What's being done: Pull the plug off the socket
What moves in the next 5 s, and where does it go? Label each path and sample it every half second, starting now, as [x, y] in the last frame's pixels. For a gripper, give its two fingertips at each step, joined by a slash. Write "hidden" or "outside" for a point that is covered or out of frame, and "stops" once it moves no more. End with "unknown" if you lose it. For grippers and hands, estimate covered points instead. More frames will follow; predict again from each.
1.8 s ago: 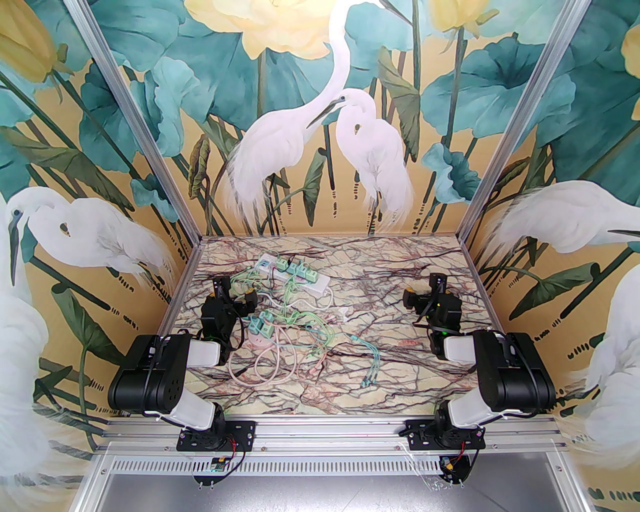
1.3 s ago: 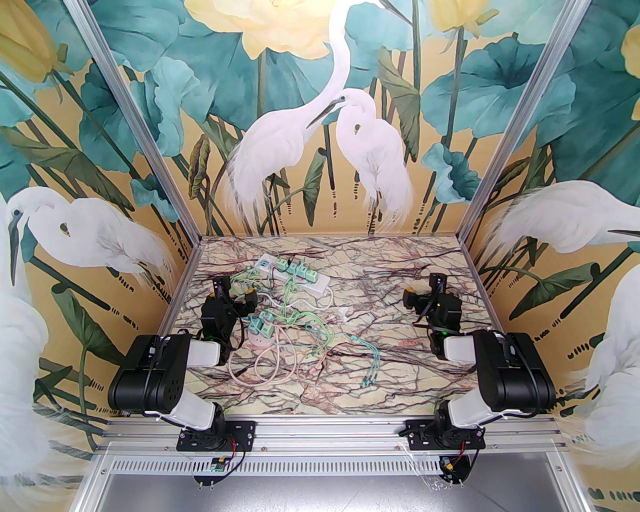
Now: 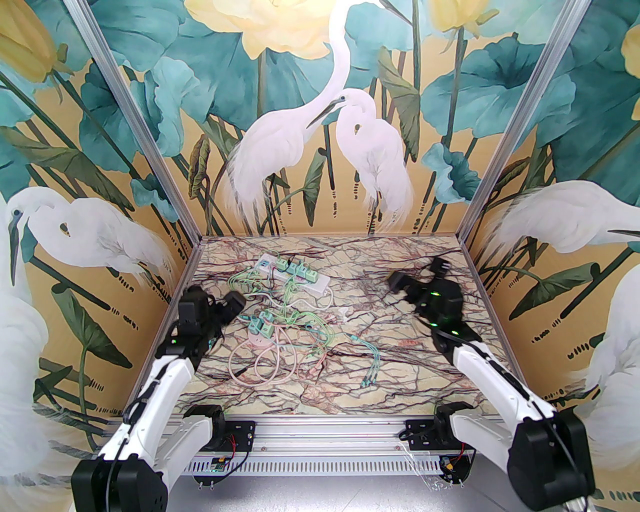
round pink socket: [262, 333] [262, 333] [262, 333] [270, 332] [279, 329] [279, 329] [281, 329] [289, 329] [307, 325] [329, 318] [333, 317]
light green plug: [267, 330] [267, 330] [267, 330] [275, 327] [285, 323] [285, 323] [287, 322] [295, 320] [314, 314] [336, 308] [339, 307]
coiled pink cord: [263, 362] [263, 362] [263, 362] [269, 362] [280, 361] [280, 361] [285, 361] [309, 355] [337, 345] [359, 333] [360, 331]
tangled green, teal and pink cables: [328, 344] [328, 344] [328, 344] [329, 344] [332, 343] [332, 343] [335, 342] [346, 340] [359, 332] [371, 324] [373, 323]
left gripper: [242, 307]/[229, 297] [240, 333]/[228, 324] [246, 337]/[238, 327] [255, 336]/[248, 325] [274, 336]/[265, 324] [269, 332]/[258, 321] [258, 335]/[247, 323] [260, 334]/[249, 322] [263, 333]/[253, 321] [270, 331]/[260, 319] [277, 331]/[268, 318]
right gripper: [390, 288]/[397, 276] [360, 302]/[364, 289] [351, 308]/[353, 296] [343, 311]/[345, 298] [337, 316]/[338, 304] [314, 338]/[312, 327] [297, 346]/[295, 337] [325, 333]/[324, 326] [358, 316]/[357, 311] [373, 301]/[373, 293] [354, 309]/[353, 297]

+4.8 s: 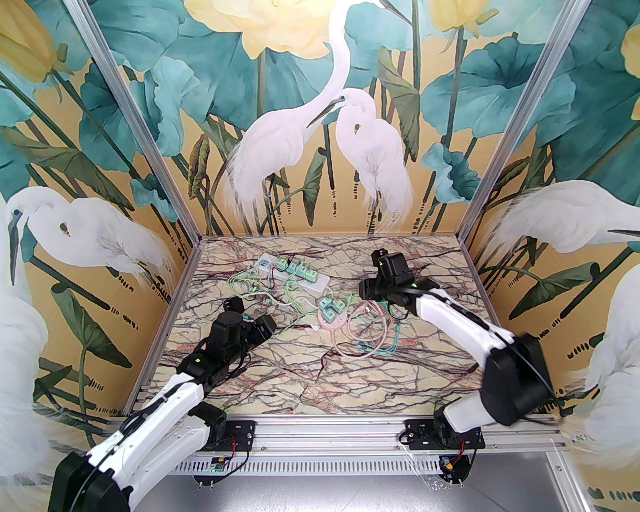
round pink socket: [333, 317] [332, 317] [332, 317] [331, 315] [331, 313] [331, 313] [331, 311] [333, 310] [339, 319] [345, 327] [349, 332]
coiled pink cord: [360, 331] [360, 331] [360, 332] [359, 331] [360, 329] [362, 328] [360, 329] [358, 329] [363, 338] [367, 346] [379, 346]
left gripper: [275, 330]/[265, 318] [281, 331]/[272, 319] [283, 333]/[275, 320] [283, 334]/[275, 321] [285, 331]/[277, 318] [298, 327]/[291, 314] [297, 322]/[290, 309] [295, 323]/[288, 310] [295, 325]/[288, 312] [296, 327]/[289, 314] [308, 329]/[302, 316]
right gripper: [362, 298]/[362, 285] [342, 327]/[339, 315] [339, 328]/[334, 317] [339, 320]/[334, 308] [347, 321]/[342, 309] [350, 325]/[345, 313] [331, 322]/[325, 310] [328, 320]/[322, 308] [333, 329]/[327, 317] [338, 336]/[332, 324] [348, 337]/[343, 324]

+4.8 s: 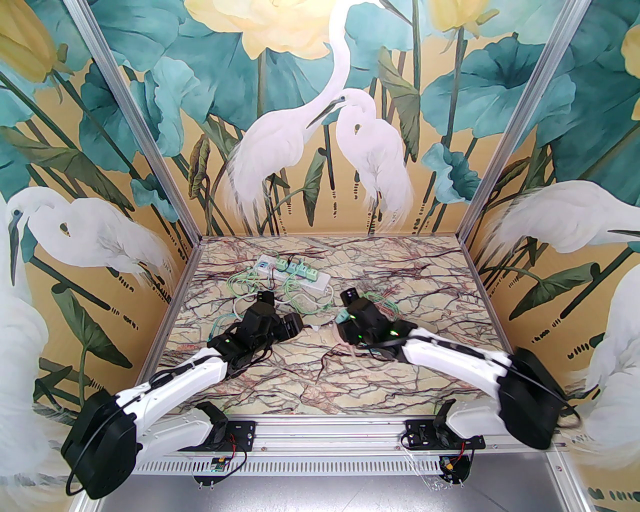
round pink socket: [347, 330] [351, 336] [352, 336] [352, 335] [353, 335] [352, 334] [329, 329] stops
light green plug: hidden hidden hidden hidden [356, 323] [355, 321] [333, 317] [332, 316] [331, 316] [330, 316] hidden
coiled pink cord: [375, 346] [385, 345] [385, 344] [384, 344] [384, 343] [381, 343] [356, 350] stops
left gripper: [302, 329]/[295, 316] [317, 328]/[312, 315] [331, 335]/[325, 322] [344, 342]/[338, 329] [357, 347]/[349, 334] [362, 343]/[350, 328] [331, 338]/[321, 322] [322, 340]/[313, 325] [314, 341]/[307, 327] stops
right gripper: [343, 339]/[338, 326] [355, 335]/[350, 321] [361, 330]/[358, 316] [368, 325]/[365, 310] [372, 322]/[370, 307] [370, 326]/[368, 311] [357, 324]/[355, 309] [344, 323]/[341, 309] [332, 322]/[328, 309] [329, 323]/[325, 310] [328, 324]/[323, 311]

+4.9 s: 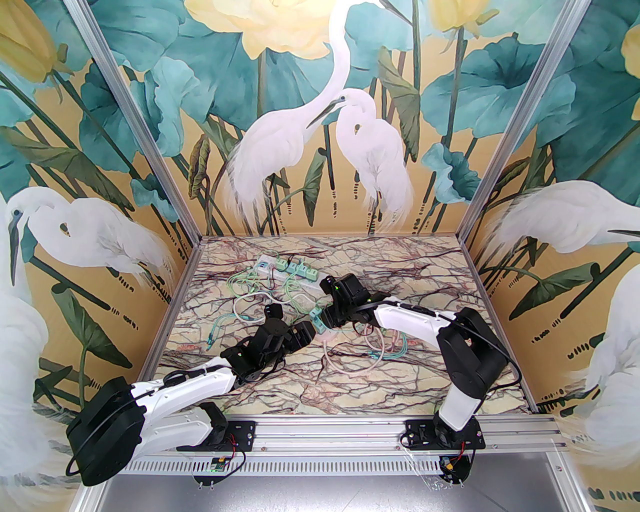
coiled pink cord: [354, 349] [351, 349] [347, 350] [342, 351] [336, 356] stops

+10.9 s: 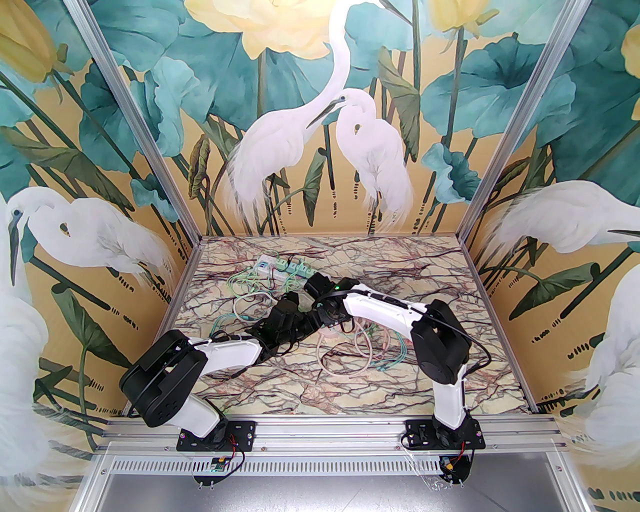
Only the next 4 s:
left gripper: [323, 328]/[315, 314] [325, 327]/[317, 313] [325, 327]/[317, 313] [324, 328]/[316, 314] [318, 328]/[311, 314] [307, 326]/[300, 313] [299, 332]/[293, 319] stops
right gripper: [326, 319]/[322, 310] [334, 319]/[330, 310] [339, 317]/[335, 309] [343, 315]/[339, 306] [369, 305]/[366, 296] [405, 297]/[400, 289] [413, 300]/[405, 288] [396, 302]/[391, 289] [374, 303]/[375, 290]

